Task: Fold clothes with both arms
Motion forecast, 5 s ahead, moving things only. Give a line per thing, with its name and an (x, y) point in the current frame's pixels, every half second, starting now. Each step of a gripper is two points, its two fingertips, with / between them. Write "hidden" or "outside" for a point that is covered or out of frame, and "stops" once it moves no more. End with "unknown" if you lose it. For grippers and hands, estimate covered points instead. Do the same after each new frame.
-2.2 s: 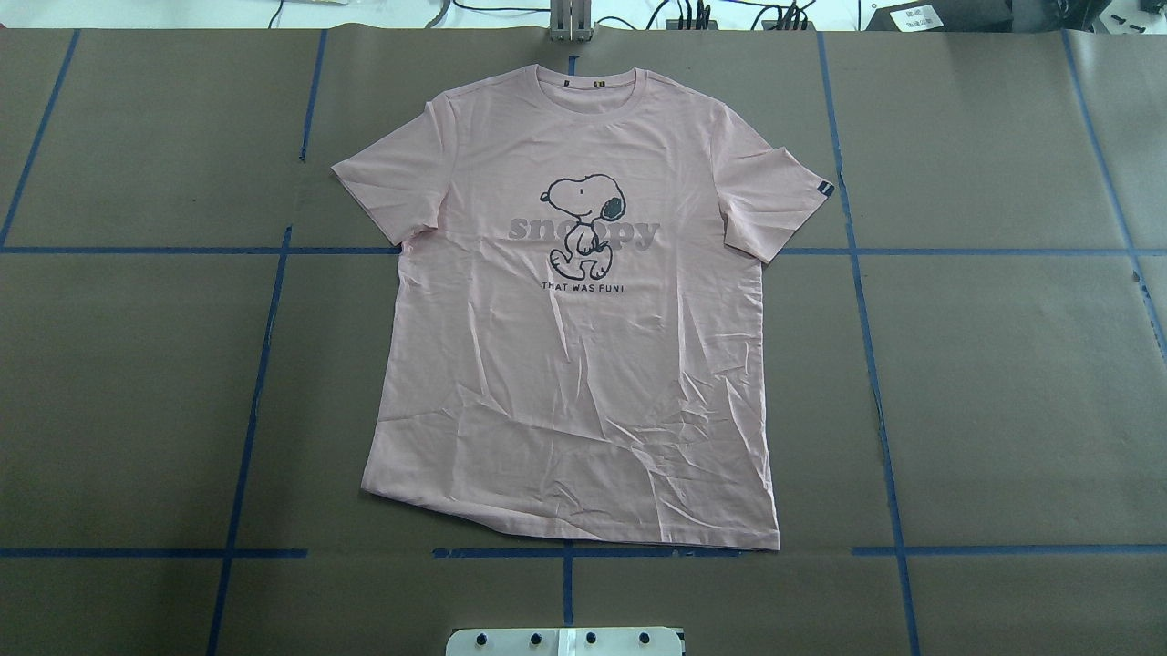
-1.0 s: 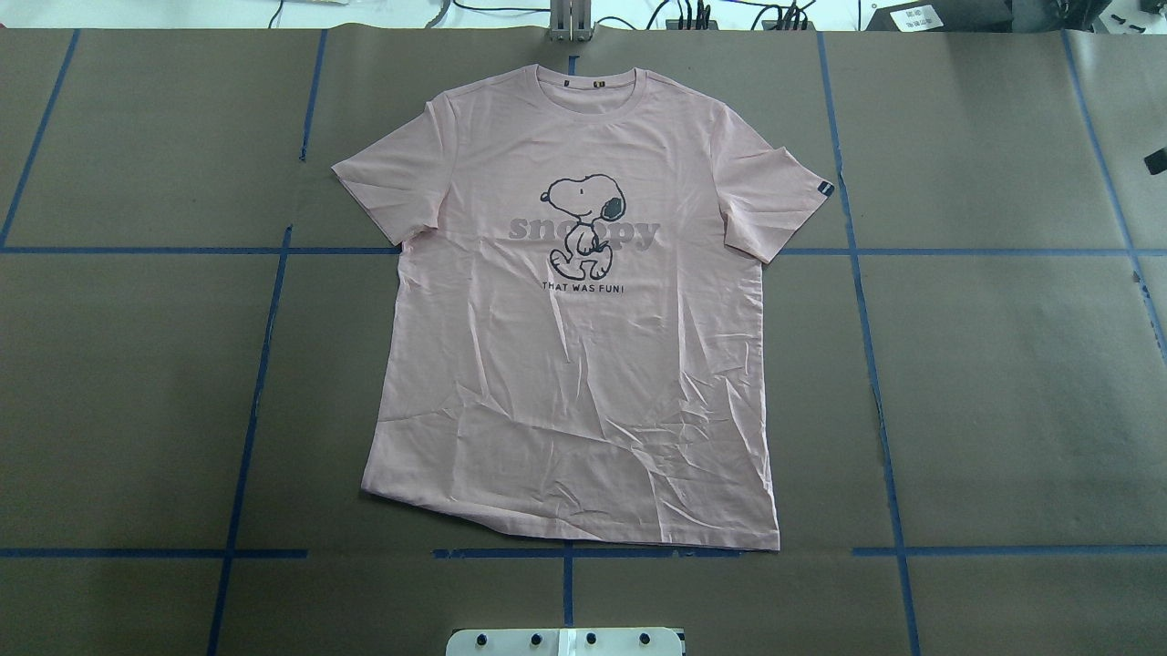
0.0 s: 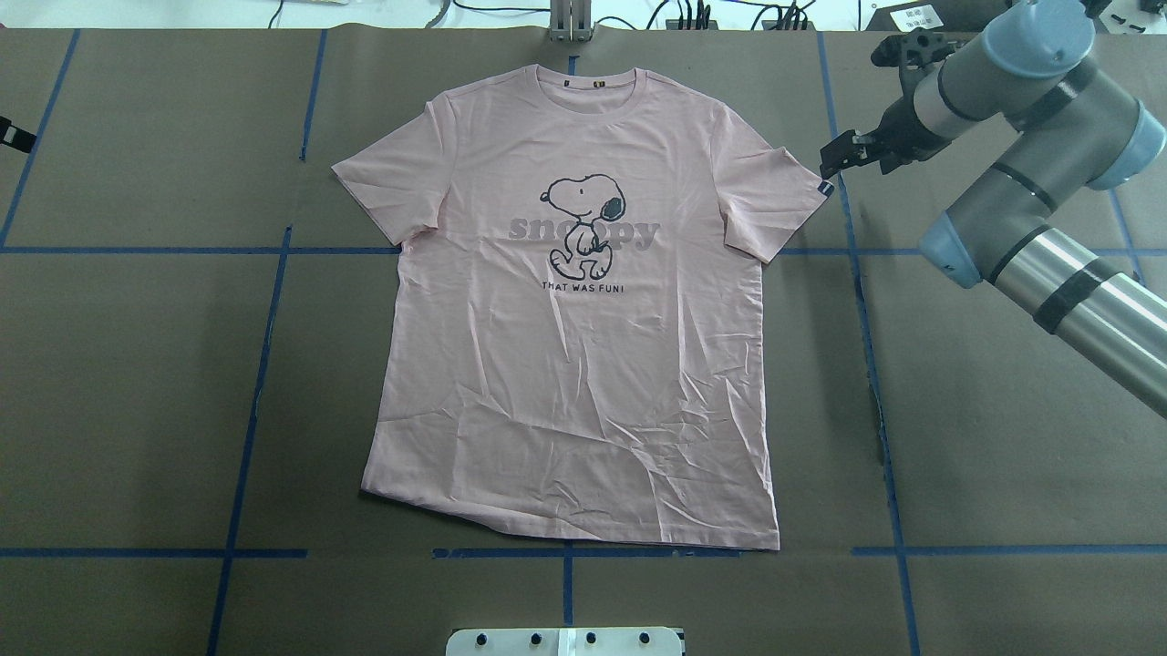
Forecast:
robot's left gripper: outside/(31, 147) outside/(44, 138) outside/(42, 139) outside/(42, 138) outside/(43, 138) outside/(41, 138) outside/(39, 137) outside/(40, 137) outside/(41, 136) outside/(51, 124) (147, 129)/(214, 128)
robot's right gripper: (823, 174)/(878, 169) (800, 191)/(854, 184) (797, 193)/(848, 186) (803, 192)/(833, 187) (798, 175)/(799, 175) (716, 173)/(717, 173) (646, 163)/(647, 163) (644, 154)/(645, 153) (627, 147)/(634, 147) (604, 149)/(650, 148) (645, 170)/(709, 177)

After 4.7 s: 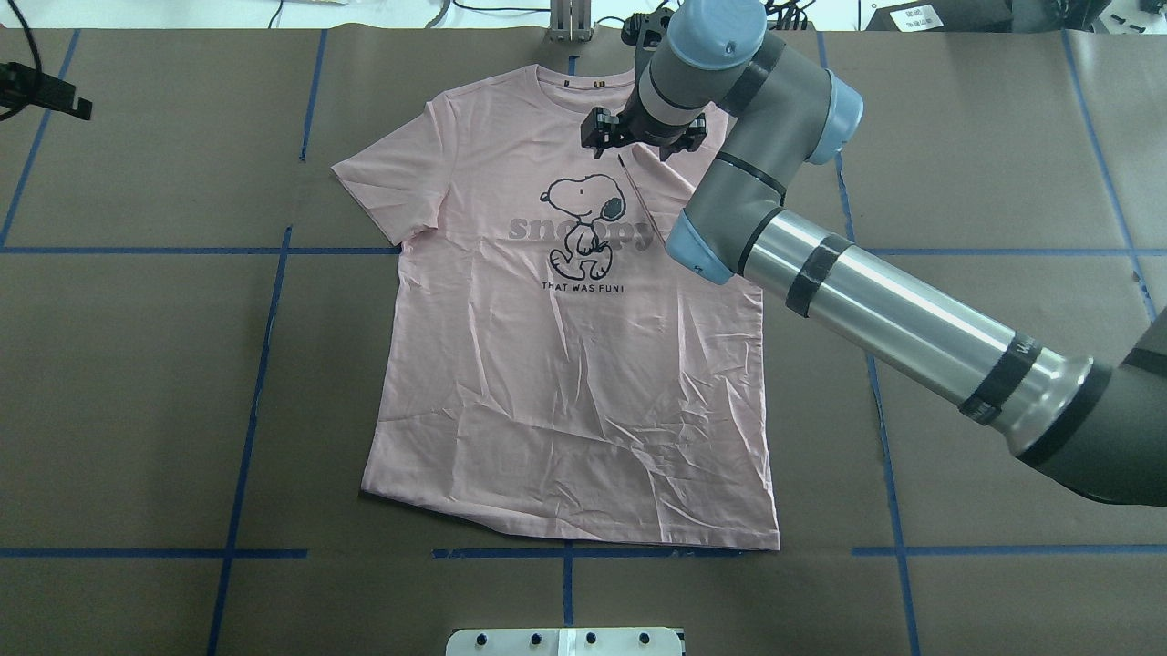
robot's left gripper: (25, 105)/(91, 116) (205, 139)/(270, 136) (288, 154)/(347, 152) (310, 166)/(366, 165) (322, 174)/(370, 173) (343, 172)/(365, 172) (378, 155)/(379, 155) (468, 141)/(469, 141) (510, 162)/(521, 160) (500, 172)/(558, 158) (449, 214)/(512, 201)
robot's right gripper: (599, 154)/(658, 156) (688, 177)/(754, 184) (782, 179)/(850, 181) (812, 169)/(880, 172) (820, 166)/(887, 169) (819, 166)/(887, 169) (821, 169)/(888, 172) (826, 174)/(894, 177) (825, 179)/(892, 182) (820, 181)/(887, 184) (835, 238)/(904, 240)

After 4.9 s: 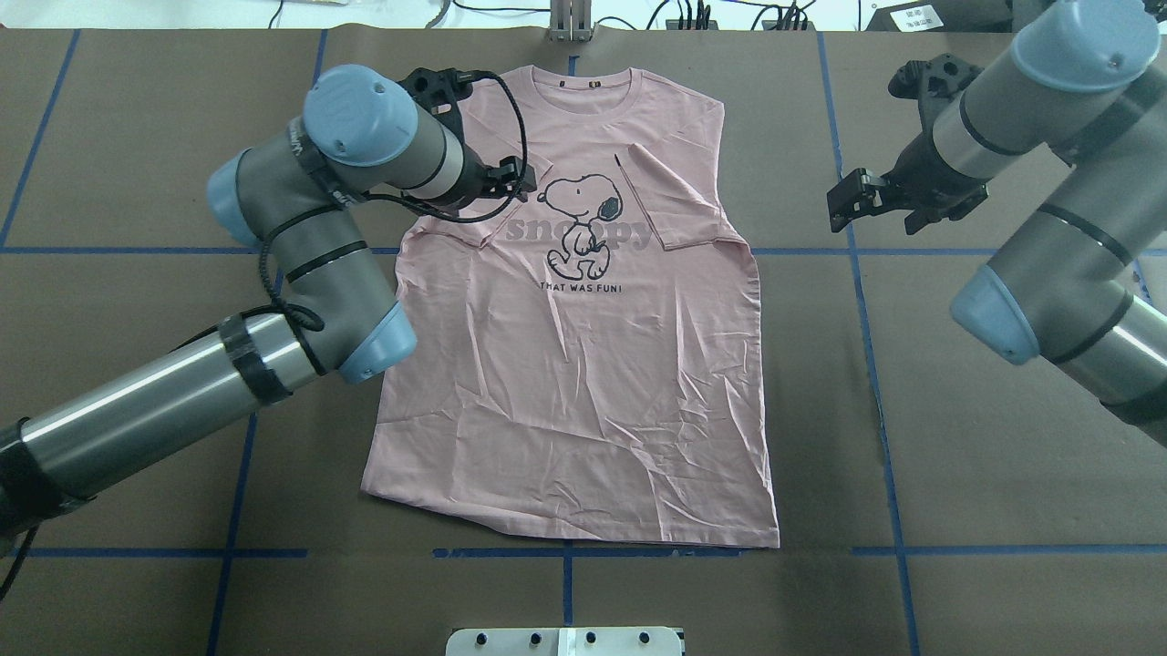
robot's left gripper: (458, 209)/(520, 196) (363, 265)/(435, 258) (331, 294)/(405, 288) (332, 298)/(405, 292) (333, 301)/(407, 295) (334, 302)/(408, 297) (336, 303)/(410, 297) (345, 313)/(419, 308) (362, 372)/(435, 355) (379, 502)/(448, 472) (365, 511)/(435, 486)
robot's right gripper: (833, 229)/(901, 231) (836, 327)/(906, 335) (773, 437)/(842, 446) (754, 508)/(824, 511) (746, 531)/(816, 531) (740, 536)/(809, 535) (756, 535)/(785, 535) (767, 534)/(768, 534) (757, 525)/(758, 525) (748, 517)/(749, 517) (744, 515)/(745, 515)

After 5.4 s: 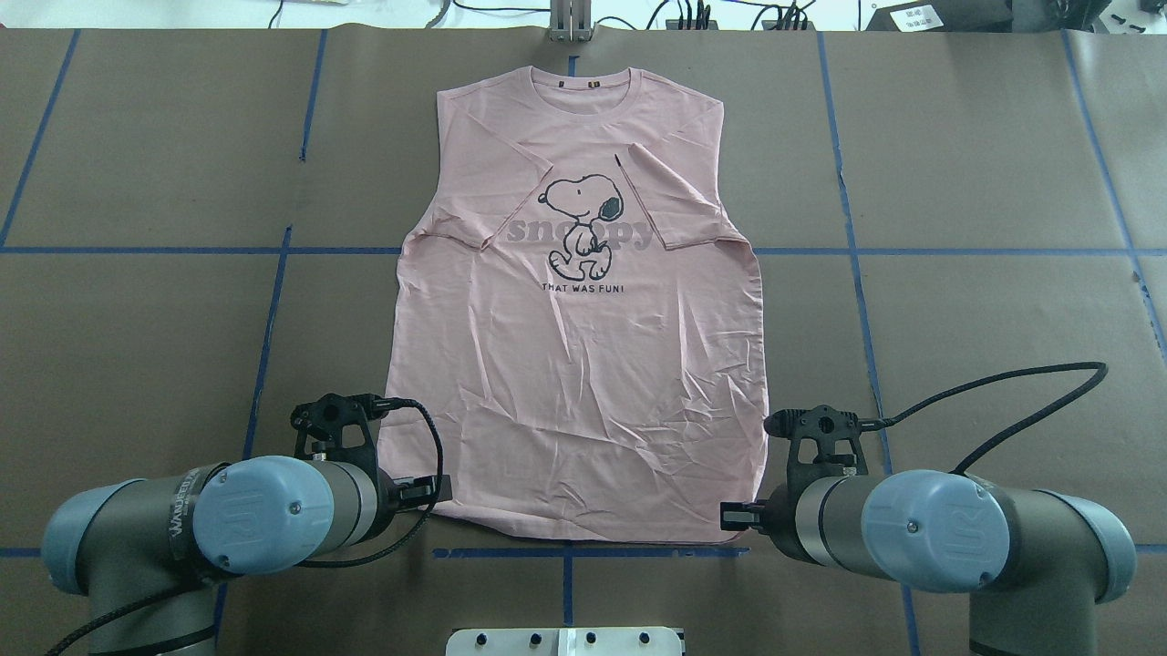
pink Snoopy T-shirt: (578, 315) (578, 315) (578, 315) (578, 315) (578, 315) (578, 315) (578, 315) (577, 319) (577, 339) (578, 380) (575, 342)
robot's left gripper: (363, 501)/(435, 490) (362, 494)/(432, 489) (352, 492)/(422, 488) (353, 494)/(422, 490) (354, 494)/(422, 491) (364, 494)/(416, 491) (386, 493)/(401, 492) (396, 492)/(399, 492) (399, 510)/(401, 510) (379, 539)/(381, 538) (384, 498)/(387, 498)
robot's right gripper: (744, 514)/(745, 514) (744, 513)/(745, 513) (744, 513)/(745, 513) (744, 512)/(745, 512) (744, 512)/(746, 512) (744, 512)/(745, 512) (743, 512)/(744, 512) (746, 510)/(747, 510) (754, 530)/(756, 530) (794, 581)/(795, 581) (751, 486)/(753, 486)

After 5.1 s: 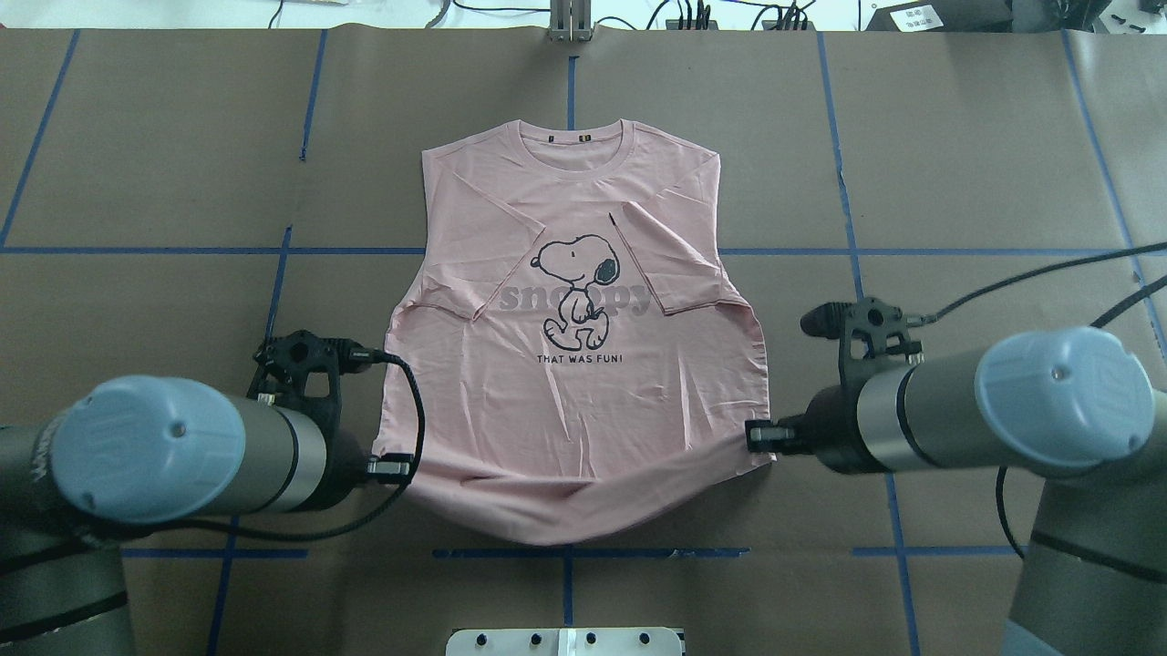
pink Snoopy T-shirt: (574, 335) (574, 287) (571, 259) (565, 243) stops
robot's left gripper: (383, 475)/(385, 475) (385, 346)/(388, 346) (383, 236)/(385, 236) (376, 197)/(378, 197) (388, 190)/(390, 189) (389, 190)/(391, 189) (385, 189)/(400, 187) (357, 177)/(419, 167) (372, 177)/(435, 164) stops
robot's right gripper: (752, 453)/(754, 453) (764, 298)/(765, 298) (755, 221)/(756, 221) (749, 158)/(750, 158) (738, 121)/(740, 121) (731, 114)/(732, 115) (724, 119)/(733, 121) (701, 117)/(756, 129) (720, 215)/(782, 235) (712, 312)/(774, 329) (718, 321)/(780, 334)

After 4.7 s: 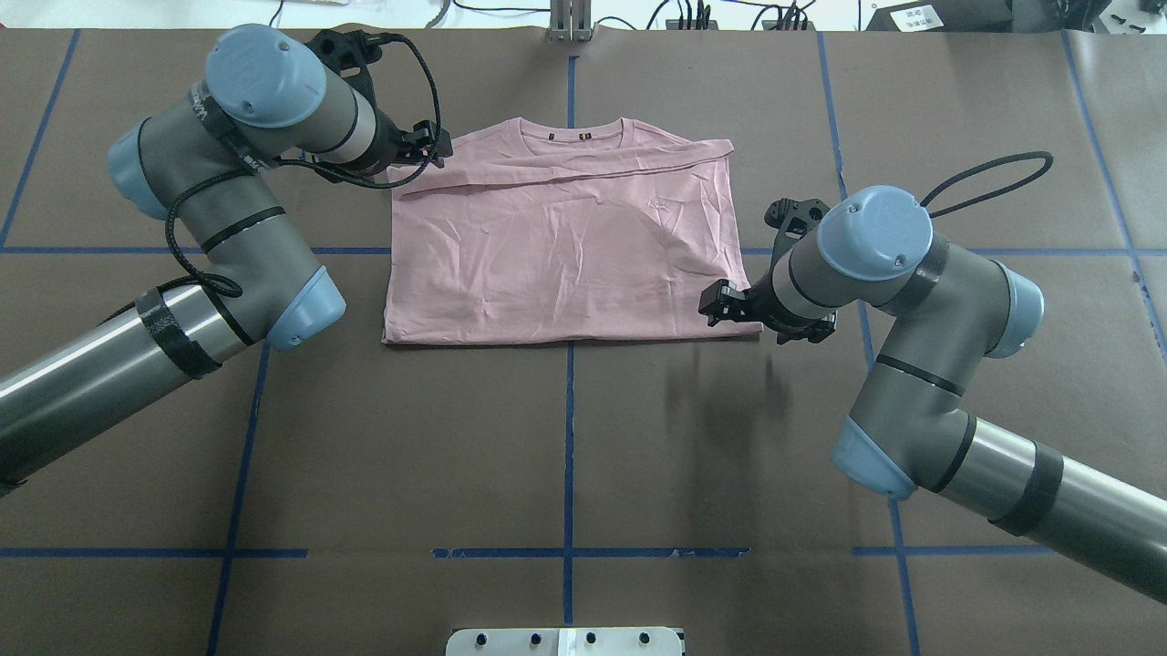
pink Snoopy T-shirt: (573, 237) (573, 237) (573, 237) (573, 237) (645, 331) (695, 411) (697, 448) stops
robot's left gripper: (376, 176)/(439, 162) (373, 179)/(436, 165) (367, 183)/(430, 169) (366, 182)/(429, 169) (362, 181)/(427, 168) (360, 185)/(426, 171) (404, 251)/(470, 235) (471, 390)/(532, 367) (470, 411)/(530, 388) (483, 403)/(517, 390) (502, 392)/(502, 392)
robot's right gripper: (712, 321)/(775, 336) (719, 318)/(781, 331) (730, 320)/(761, 325) (748, 325)/(749, 325) (794, 432)/(794, 432) (809, 649)/(810, 649) (722, 597)/(773, 605) (689, 470)/(766, 492) (695, 440)/(771, 465) (697, 435)/(774, 461) (698, 432)/(774, 458)

